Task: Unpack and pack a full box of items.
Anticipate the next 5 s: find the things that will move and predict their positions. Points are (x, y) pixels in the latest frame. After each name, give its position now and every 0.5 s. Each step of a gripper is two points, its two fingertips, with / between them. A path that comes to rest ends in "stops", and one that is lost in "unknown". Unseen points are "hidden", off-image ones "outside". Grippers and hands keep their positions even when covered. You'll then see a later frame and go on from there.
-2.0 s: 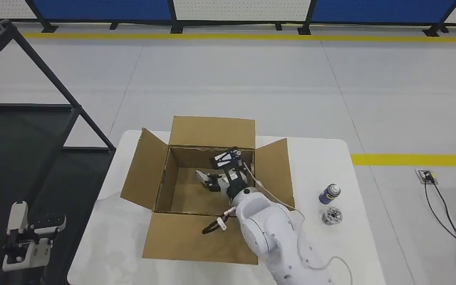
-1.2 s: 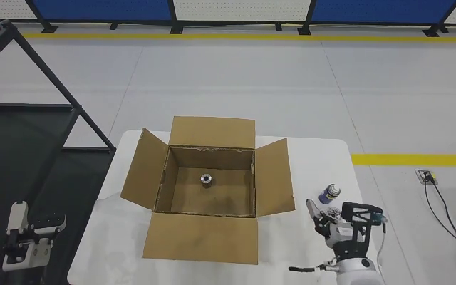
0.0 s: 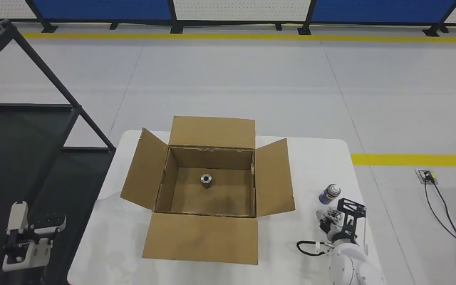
round metal part with holes: (331, 216) (311, 196) (290, 177) (270, 157) (238, 166) (219, 172) (221, 176) (222, 178) hidden hidden hidden
robot's right gripper: (315, 211)/(352, 225) (325, 207)/(341, 212) (322, 182)/(339, 188) (257, 155)/(276, 153) (210, 164)/(225, 156) (215, 177)/(228, 169) (217, 180)/(230, 173) (215, 181)/(228, 175) (210, 185)/(235, 172) (203, 183)/(238, 166) (236, 172)/(280, 159)

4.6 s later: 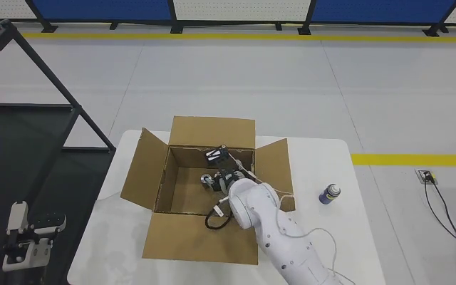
blue spray can: (329, 194) (329, 194) (329, 194) (329, 194) (330, 194) (332, 188) (318, 170) (285, 154) (259, 166) (234, 178) (214, 189)
robot's right gripper: (204, 181)/(240, 164) (252, 171)/(298, 163) (308, 184)/(352, 190) (313, 189)/(355, 201) (314, 187)/(350, 200) (328, 185)/(340, 190) (321, 162)/(332, 167) (263, 149)/(276, 147) (201, 170)/(213, 161) (200, 185)/(210, 176) (203, 191)/(213, 183)

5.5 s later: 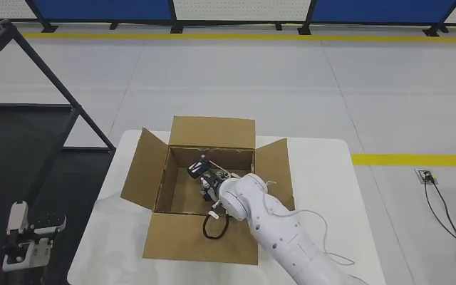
robot's left gripper: (52, 215)/(16, 204) (52, 215)/(16, 204) (52, 215)/(16, 204) (64, 204)/(38, 190) (106, 184)/(105, 168) (134, 186)/(142, 174) (165, 183)/(182, 174) (173, 186)/(194, 177) (173, 191)/(193, 181) stops
robot's right gripper: (199, 194)/(217, 179) (193, 196)/(225, 171) (184, 193)/(219, 163) (185, 188)/(220, 160) (248, 169)/(271, 152) (285, 165)/(302, 161) (279, 174)/(290, 169) (252, 187)/(259, 172) (223, 180)/(235, 172) (212, 179)/(229, 173) (211, 181)/(229, 174)

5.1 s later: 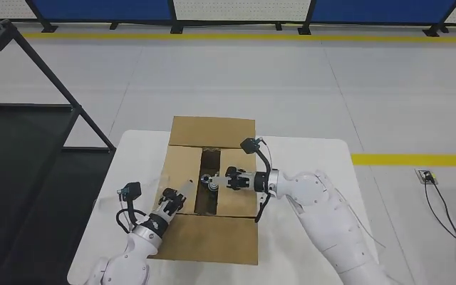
robot's left gripper: (172, 193)/(191, 181) (158, 184)/(169, 172) (112, 205)/(106, 197) (98, 220)/(97, 213) (114, 238)/(118, 237) (122, 249)/(130, 251) (129, 252)/(138, 253) (145, 256)/(153, 260) (152, 240)/(155, 244) (152, 206)/(159, 201) (157, 186)/(174, 177)
robot's right gripper: (211, 181)/(229, 174) (214, 177)/(230, 171) (229, 156)/(241, 151) (230, 155)/(243, 151) (248, 122)/(263, 129) (242, 127)/(256, 137) (248, 119)/(253, 128) (242, 125)/(248, 128) (237, 133)/(246, 130) (232, 138)/(244, 137) (223, 135)/(238, 145)

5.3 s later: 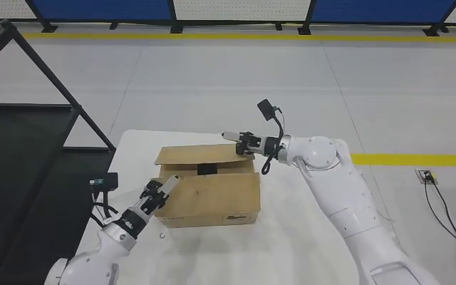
clear tape strip: (128, 197) (128, 197) (128, 197) (128, 197) (128, 197) (128, 197) (126, 197) (123, 196) (118, 189) (112, 181) (110, 176)
robot's left gripper: (159, 185)/(177, 177) (156, 183)/(176, 170) (157, 180)/(176, 165) (105, 187)/(105, 163) (100, 198)/(99, 172) (131, 210)/(135, 185) (146, 207)/(134, 179) (143, 197)/(127, 169) (133, 185)/(110, 160) (127, 172)/(101, 147) (122, 168)/(94, 144)
robot's right gripper: (223, 134)/(238, 145) (221, 136)/(237, 153) (220, 148)/(235, 167) (230, 153)/(241, 170) stops

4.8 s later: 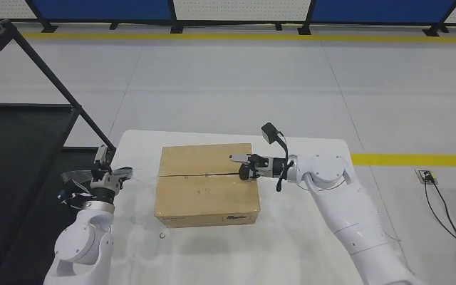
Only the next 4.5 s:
clear tape strip: (109, 176) (111, 176) (113, 176) (120, 190) (123, 195) (120, 189) (115, 175) (113, 149) (132, 138) (161, 135)
robot's left gripper: (126, 170)/(101, 145) (117, 165)/(88, 141) (121, 170)/(96, 144) (127, 193)/(118, 164) (134, 203)/(130, 175) (128, 193)/(124, 164) (126, 167)/(112, 137) (127, 152)/(111, 123) (139, 147)/(127, 118) (161, 153)/(159, 129)

